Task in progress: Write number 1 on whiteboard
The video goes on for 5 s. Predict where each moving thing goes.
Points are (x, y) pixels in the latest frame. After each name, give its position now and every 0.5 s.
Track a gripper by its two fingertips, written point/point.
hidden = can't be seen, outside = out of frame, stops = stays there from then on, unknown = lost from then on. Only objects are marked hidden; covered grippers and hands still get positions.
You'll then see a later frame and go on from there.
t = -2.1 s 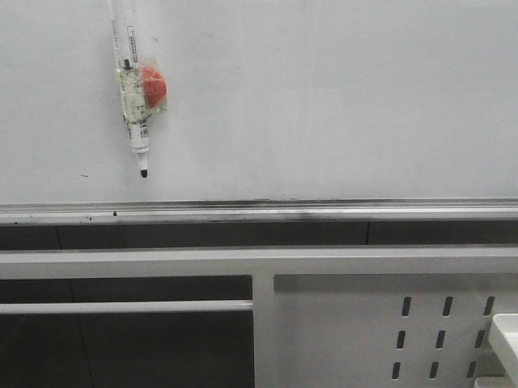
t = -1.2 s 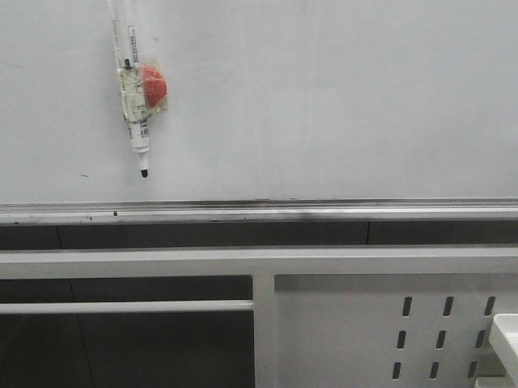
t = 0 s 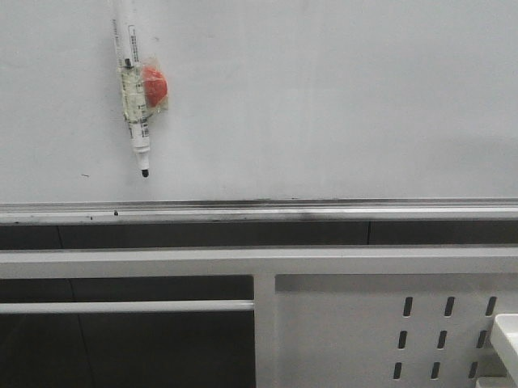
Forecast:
white marker with taped red magnet: (135, 86) (135, 86) (135, 86) (135, 86) (135, 86) (172, 101) (209, 116) (246, 132) (247, 171) (260, 161) (283, 127)
left gripper: outside (23, 74)/(6, 71) (128, 116)/(97, 108) (147, 136)/(119, 131) (155, 167)/(132, 163) (180, 192)/(158, 181) (205, 216)/(183, 199) (230, 241)/(209, 217) (186, 239)/(178, 209) (204, 230)/(194, 198) (204, 213)/(188, 172)
right gripper: outside outside outside outside outside outside outside outside (365, 133)/(380, 89) (253, 181)/(263, 155) (280, 140)/(288, 116)

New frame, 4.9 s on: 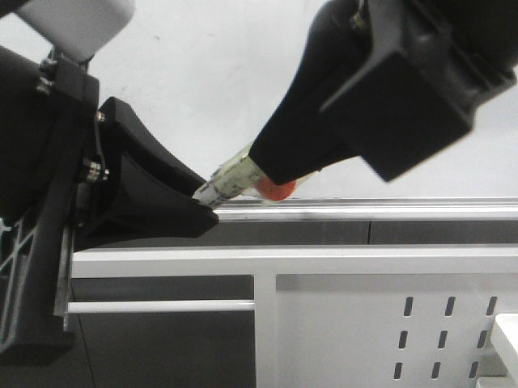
white marker with taped red magnet: (269, 152) (340, 28) hidden hidden (389, 148) (327, 130) (276, 96) (222, 49) (223, 46) (226, 39) (164, 5)
left gripper: (212, 223)/(202, 190) (173, 171)/(136, 102) outside outside outside outside outside (200, 141)/(170, 85) (191, 138)/(164, 97) (193, 133)/(165, 91) (163, 91)/(142, 78)
right gripper: (263, 168)/(273, 144) (346, 26)/(350, 5) outside outside (389, 153)/(397, 132) (329, 135)/(337, 108) (279, 97)/(284, 71) (224, 44)/(233, 24) (226, 36)/(236, 18) (230, 29)/(240, 11) outside

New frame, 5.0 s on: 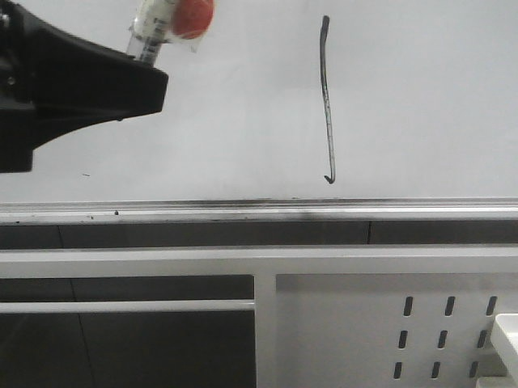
white marker with taped red magnet: (164, 5) (76, 64) (101, 84) (111, 92) stops
left gripper: (163, 91)/(142, 78) (101, 141)/(70, 135) (133, 153)/(110, 148) (146, 158)/(125, 154) (148, 157)/(125, 154) (157, 156)/(121, 153) (144, 155)/(102, 151) (106, 178)/(71, 172) (111, 189)/(76, 180) (108, 174)/(70, 165) outside

